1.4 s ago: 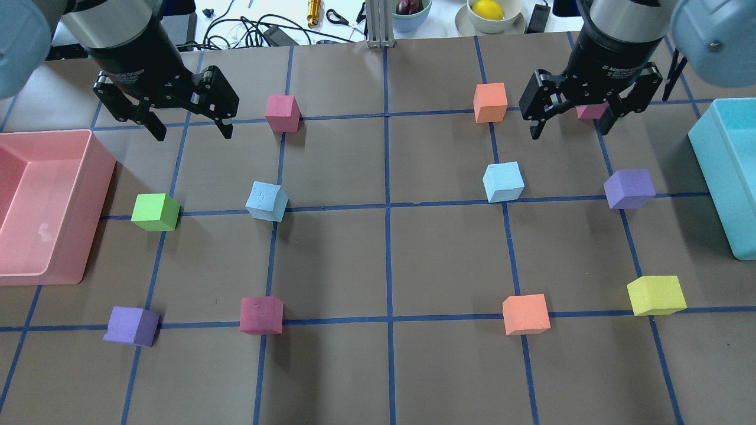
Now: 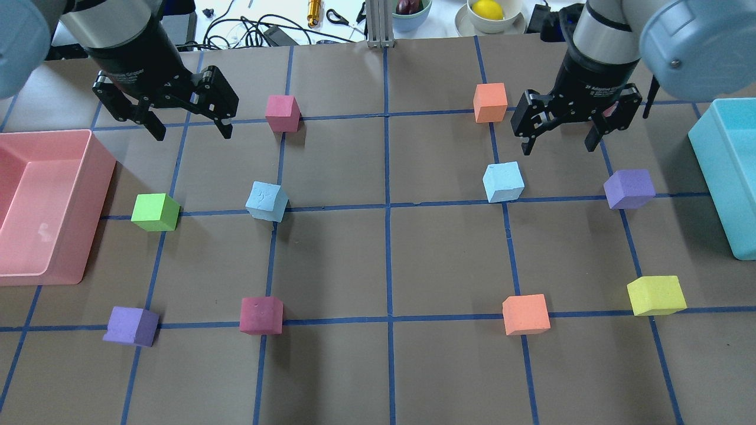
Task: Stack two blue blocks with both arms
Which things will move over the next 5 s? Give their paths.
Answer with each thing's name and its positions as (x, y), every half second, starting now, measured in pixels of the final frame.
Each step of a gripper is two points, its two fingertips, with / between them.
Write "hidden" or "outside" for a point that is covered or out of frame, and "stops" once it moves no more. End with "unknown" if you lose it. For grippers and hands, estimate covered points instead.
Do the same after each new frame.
light blue block: (503, 182) (503, 182) (503, 182) (503, 182) (505, 183) (507, 178) (470, 157) (409, 138) (393, 145) (390, 149) (389, 151)
robot's left gripper: (167, 137)/(228, 135) (167, 137)/(228, 135) (167, 137)/(228, 135) (171, 142)/(232, 139) (199, 157)/(251, 156) (228, 180)/(272, 181) (242, 190)/(282, 192) (246, 198)/(286, 200) (247, 202)/(287, 204) (250, 198)/(286, 200) (257, 196)/(279, 198)
robot's right gripper: (527, 149)/(585, 146) (502, 161)/(550, 158) (490, 175)/(532, 172) (487, 185)/(528, 182) (487, 189)/(525, 186) (494, 186)/(520, 184) (458, 151)/(485, 152) (392, 142)/(417, 143) (382, 151)/(406, 153) (378, 157)/(402, 159) (371, 148)/(408, 153)

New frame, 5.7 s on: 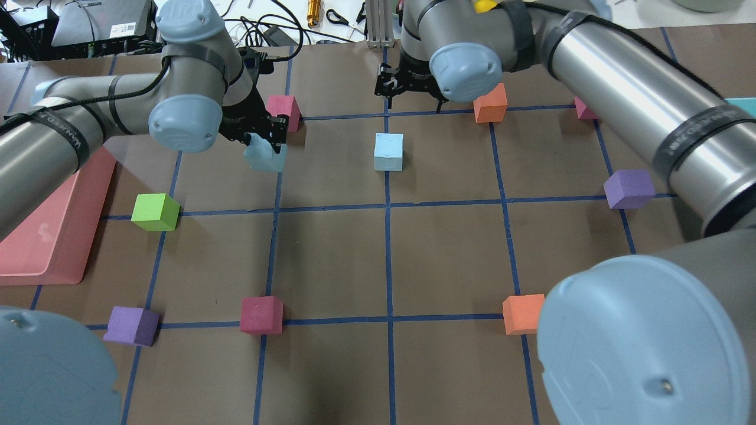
light blue block: (266, 151) (302, 124) (354, 118) (378, 130) (383, 134) stops
robot's left gripper: (256, 150)/(277, 151) (285, 124)/(308, 123) (344, 116)/(366, 113) (369, 131)/(391, 129) (373, 129)/(394, 127) (375, 134)/(396, 131) (364, 129)/(405, 124) (312, 96)/(359, 93) (211, 96)/(266, 96) (185, 138)/(243, 137) (182, 125)/(240, 124)
robot's right gripper: (393, 105)/(437, 109) (451, 90)/(503, 92) (487, 96)/(547, 97) (494, 110)/(555, 109) (498, 105)/(559, 103) (502, 102)/(564, 102) (514, 101)/(577, 101) (532, 113)/(597, 113) (540, 142)/(606, 143) (544, 137)/(612, 140) (546, 137)/(614, 139)

